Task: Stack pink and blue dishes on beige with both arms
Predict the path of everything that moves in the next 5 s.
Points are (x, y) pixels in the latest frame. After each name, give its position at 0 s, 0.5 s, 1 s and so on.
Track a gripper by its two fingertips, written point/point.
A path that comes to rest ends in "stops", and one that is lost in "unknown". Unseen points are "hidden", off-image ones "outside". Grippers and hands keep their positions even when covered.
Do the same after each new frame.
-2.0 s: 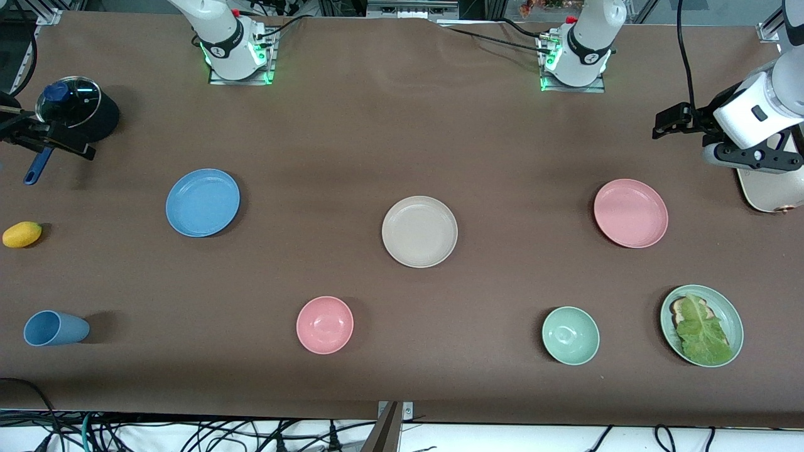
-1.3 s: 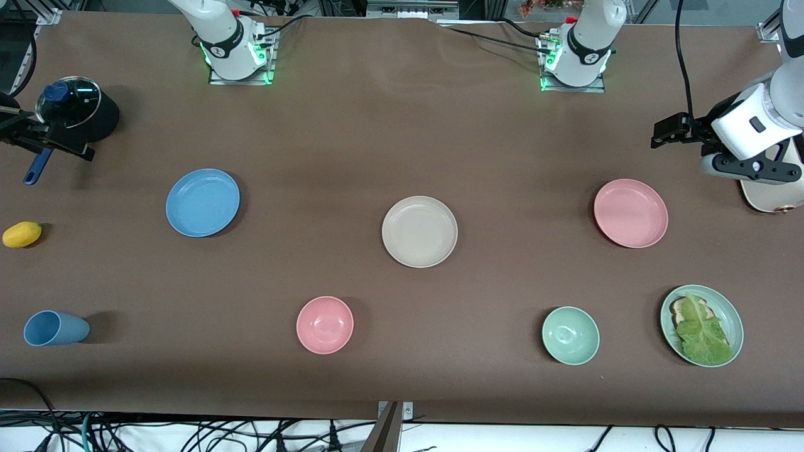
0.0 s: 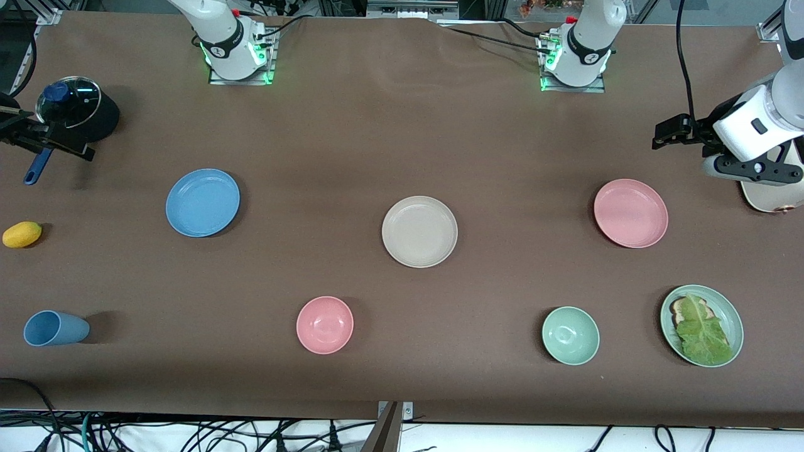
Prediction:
robot's left gripper: (655, 144)/(701, 151) (646, 161)/(691, 169) (618, 182)/(660, 190) (633, 201)/(674, 206) (671, 218)/(707, 225) (677, 221)/(707, 229) (668, 220)/(694, 227) (659, 218)/(685, 224) (653, 209)/(679, 214) (648, 208)/(672, 212) (651, 210)/(660, 212)

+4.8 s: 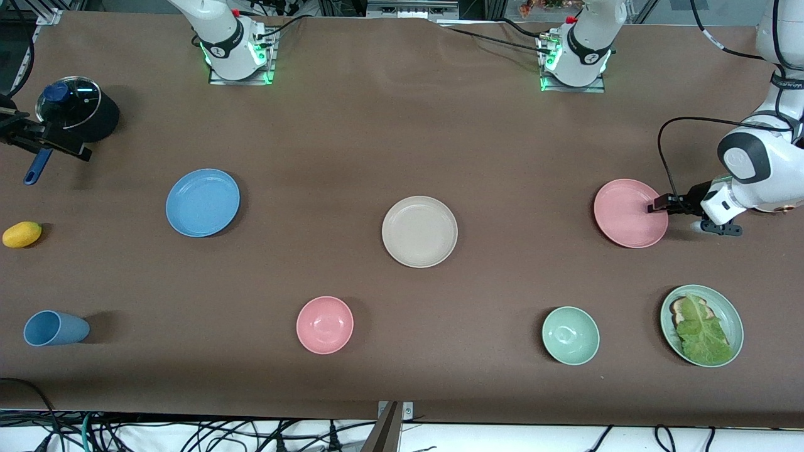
pink plate: (631, 213) (627, 213) (612, 216) (573, 227) (539, 231) (502, 231) (468, 227) (439, 226) (422, 228) (421, 230) (418, 234)
robot's left gripper: (649, 210)/(664, 212) (655, 211)/(657, 212) (646, 216)/(647, 216) (604, 230)/(605, 231) (572, 230)/(574, 230) (535, 226)/(537, 226) (500, 221)/(502, 221) (469, 218)/(471, 218) (455, 221)/(457, 221) (451, 222)/(453, 222) (450, 226)/(453, 226)

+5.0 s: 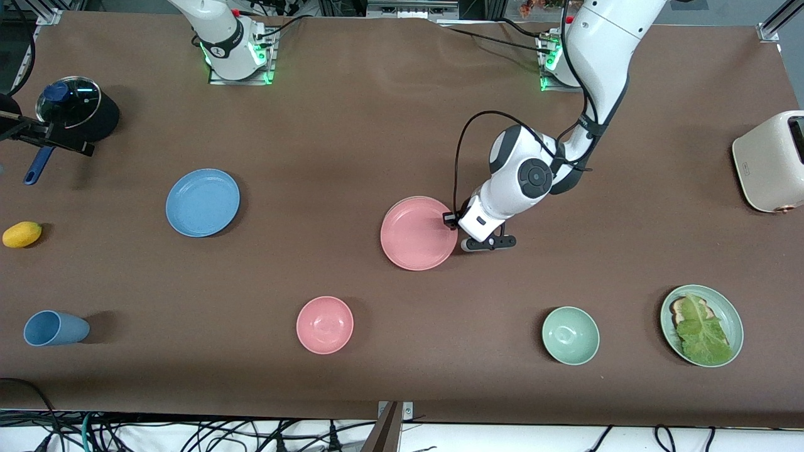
blue plate: (202, 202) (202, 202) (202, 202) (202, 202) (202, 202) (202, 202) (202, 205) (204, 215) (235, 225) (320, 234) (389, 233)
robot's left gripper: (450, 226)/(453, 226) (442, 227)/(461, 226) (443, 232)/(472, 230) (471, 238)/(504, 238) (517, 241)/(552, 245) (569, 248)/(604, 252) (616, 251)/(651, 252) (627, 244)/(663, 245) (654, 209)/(696, 212) (668, 191)/(712, 191) (673, 167)/(720, 168)
robot's right gripper: (46, 143)/(90, 151) (52, 146)/(96, 155) (84, 175)/(124, 183) (122, 193)/(153, 199) (149, 207)/(172, 207) (163, 209)/(176, 209) (170, 210)/(171, 210) (170, 215)/(171, 215) (199, 229)/(200, 229) (280, 231)/(282, 231) (353, 229)/(354, 229)

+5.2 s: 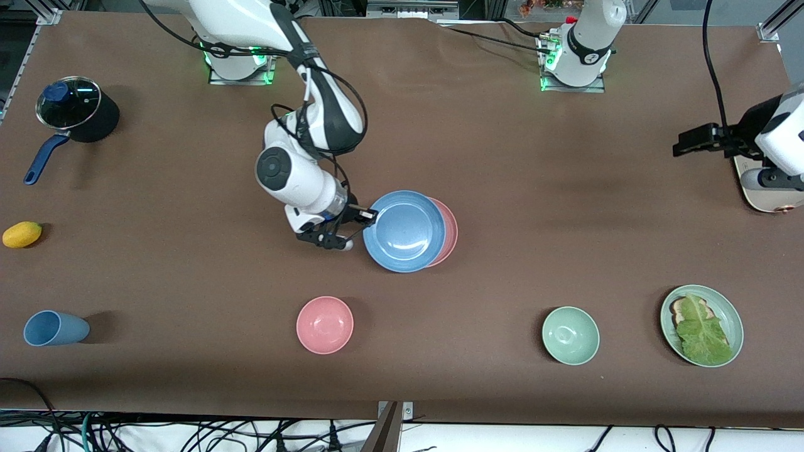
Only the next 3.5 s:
robot's left gripper: (675, 152)/(722, 153) (660, 135)/(707, 138) (672, 132)/(718, 134) (673, 134)/(721, 139) (672, 136)/(720, 141) (668, 147)/(715, 151) stops
robot's right gripper: (366, 224)/(367, 224) (376, 222)/(378, 222) (374, 221)/(384, 222) (322, 230)/(355, 237) (197, 225)/(235, 229) (92, 176)/(142, 180) (65, 166)/(113, 168) (87, 148)/(133, 153)

